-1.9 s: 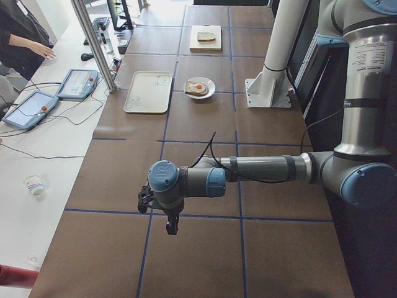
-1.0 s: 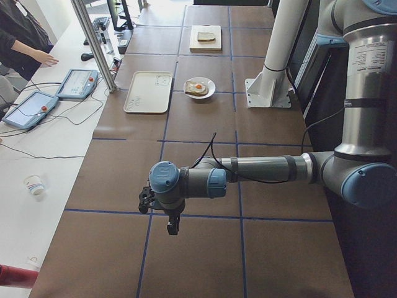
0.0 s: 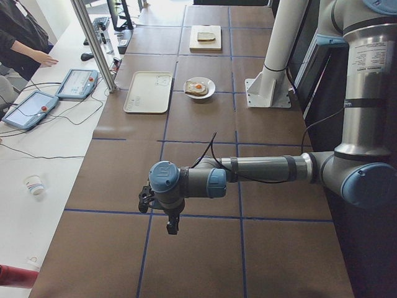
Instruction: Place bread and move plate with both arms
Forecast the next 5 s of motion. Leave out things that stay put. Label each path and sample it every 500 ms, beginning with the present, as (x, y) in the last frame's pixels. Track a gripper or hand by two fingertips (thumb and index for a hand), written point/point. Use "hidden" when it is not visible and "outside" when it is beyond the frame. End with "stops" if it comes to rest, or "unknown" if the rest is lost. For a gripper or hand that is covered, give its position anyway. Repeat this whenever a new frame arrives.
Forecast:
person's hand: (53, 58)/(58, 61) (53, 58)/(58, 61) (53, 58)/(58, 61) (53, 58)/(59, 61) (54, 57)/(60, 61) (55, 57)/(61, 60) (57, 51)/(63, 55) (60, 45)/(65, 49) (62, 41)/(67, 45) stops
robot's right gripper: (204, 3)/outside (202, 3)/outside (200, 5)/(200, 1) (201, 14)/(201, 10) (203, 22)/(203, 18) (204, 29)/(205, 25) (205, 33)/(206, 29) (205, 34)/(206, 31) (205, 35)/(205, 31) stops

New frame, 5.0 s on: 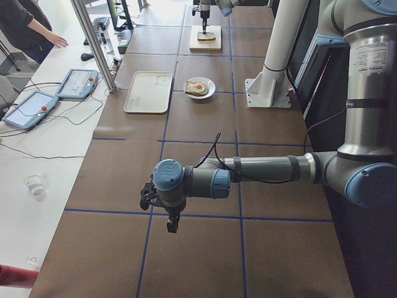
plain bread slice: (206, 37) (203, 35) (200, 34) (197, 33) (198, 49) (198, 67) (199, 78) (200, 84) stops
robot's left gripper: (176, 228)/(180, 205) (176, 227)/(180, 205) (176, 227)/(180, 204) (176, 227)/(180, 204) (176, 227)/(180, 204) (177, 228)/(181, 205) (180, 231)/(184, 208) (182, 231)/(185, 208) (180, 229)/(184, 206) (173, 214)/(178, 192) (167, 166)/(170, 146)
robot's right gripper: (205, 35)/(205, 34) (204, 34)/(204, 34) (202, 33)/(202, 33) (197, 28)/(197, 28) (188, 34)/(188, 34) (194, 60)/(195, 60) (199, 72)/(199, 72) (200, 76)/(200, 76) (198, 76)/(199, 76) (187, 65)/(191, 64) (182, 47)/(184, 43)

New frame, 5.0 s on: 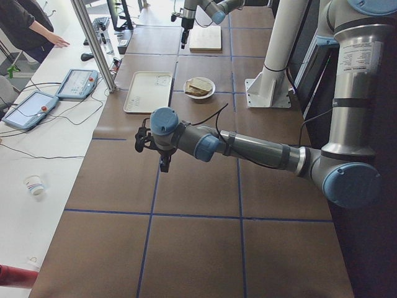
robot's left gripper: (167, 169)/(170, 148) (174, 123)/(174, 105) (185, 104)/(182, 88) (193, 100)/(189, 86) (199, 102)/(195, 92) (202, 101)/(199, 93) (204, 100)/(202, 92) (208, 99)/(205, 93) stops
robot's right gripper: (182, 48)/(184, 44) (182, 32)/(182, 26) (187, 19)/(185, 13) (193, 10)/(191, 6) (193, 9)/(192, 5) stops

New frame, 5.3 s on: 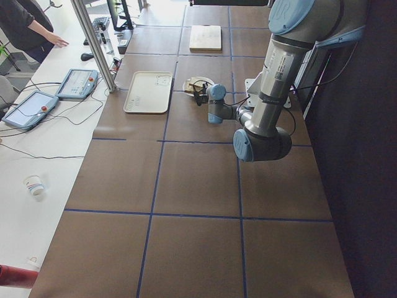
plain bread slice: (198, 84) (190, 80) (181, 76) (173, 72) (163, 77) (152, 83) (148, 85) stops
round white plate: (198, 87) (191, 82) (183, 78) (175, 73) (165, 79) (154, 84) (149, 88) stops
toast with fried egg: (195, 88) (187, 84) (180, 80) (172, 77) (162, 81) (152, 87) (147, 90) stops
person's hand: (63, 40)/(69, 43) (63, 40)/(68, 43) (62, 40)/(68, 43) (62, 40)/(67, 43) (60, 42)/(66, 45) (58, 43)/(64, 47) (56, 45)/(62, 49) (55, 47)/(61, 50) stops
robot's left gripper: (206, 95)/(205, 93) (205, 86)/(205, 85) (202, 79)/(201, 79) (185, 77)/(185, 77) (162, 84)/(161, 83) (160, 87)/(160, 87) (162, 91)/(156, 84) (166, 100)/(158, 87) (172, 109)/(170, 96) (175, 136)/(178, 122) (174, 183)/(180, 165)
robot's right gripper: (192, 7)/(191, 2) (192, 6)/(190, 2) (192, 6)/(191, 1) (192, 6)/(191, 1) (192, 6)/(191, 1) (192, 6)/(191, 1) (193, 6)/(191, 1) (193, 6)/(192, 2) (194, 6)/(193, 1) (195, 5)/outside (201, 3)/outside

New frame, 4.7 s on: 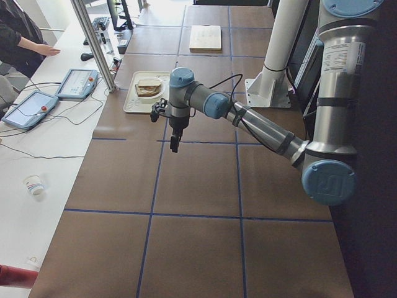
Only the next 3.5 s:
robot's left gripper: (175, 152)/(180, 137) (176, 202)/(183, 181) (187, 219)/(193, 197) (189, 222)/(192, 200) (183, 224)/(185, 201) (181, 224)/(183, 201) (179, 223)/(182, 200) (178, 222)/(181, 199)
robot's right gripper: (197, 4)/outside (204, 3)/outside (207, 2)/outside stops

